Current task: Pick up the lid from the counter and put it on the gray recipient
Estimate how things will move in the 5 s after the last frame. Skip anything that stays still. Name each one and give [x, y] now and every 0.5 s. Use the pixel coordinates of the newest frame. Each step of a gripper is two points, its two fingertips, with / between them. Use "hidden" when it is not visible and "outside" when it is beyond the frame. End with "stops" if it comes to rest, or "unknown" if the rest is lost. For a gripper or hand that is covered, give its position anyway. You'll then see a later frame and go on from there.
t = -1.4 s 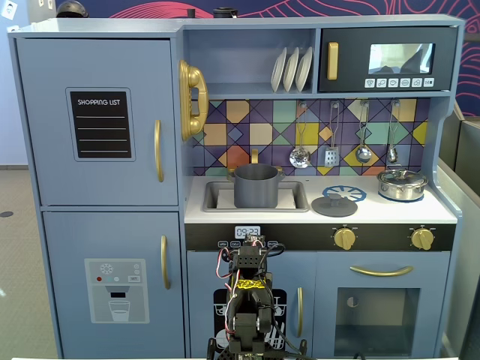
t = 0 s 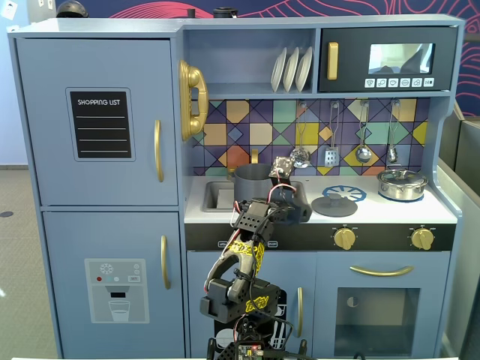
gray pot lid: [335, 205] [335, 205] [335, 205] [335, 206] [336, 206] [335, 203] [325, 187] [316, 171] [300, 165] [281, 167] [262, 168]
black robot gripper: [290, 206]/[307, 211] [301, 203]/[320, 207] [311, 200]/[332, 204] [319, 199]/[336, 202] [326, 198]/[339, 201] [330, 195]/[338, 197] [319, 180]/[327, 182] [309, 164]/[316, 166] [294, 159]/[301, 160] [275, 160]/[283, 160] [257, 160]/[265, 160]

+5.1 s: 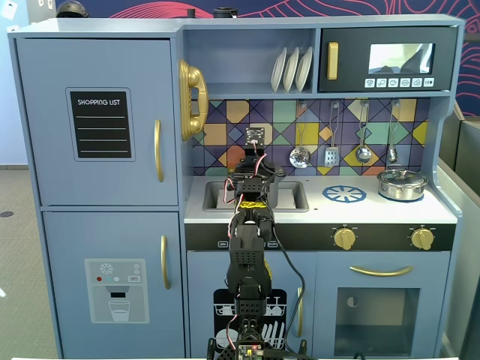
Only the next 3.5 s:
black robot gripper: [253, 160]/[262, 160] [249, 162]/[262, 162] [245, 163]/[262, 163] [241, 164]/[263, 165] [241, 211]/[260, 212] [241, 244]/[258, 245] [241, 259]/[256, 259] [241, 259]/[256, 259]

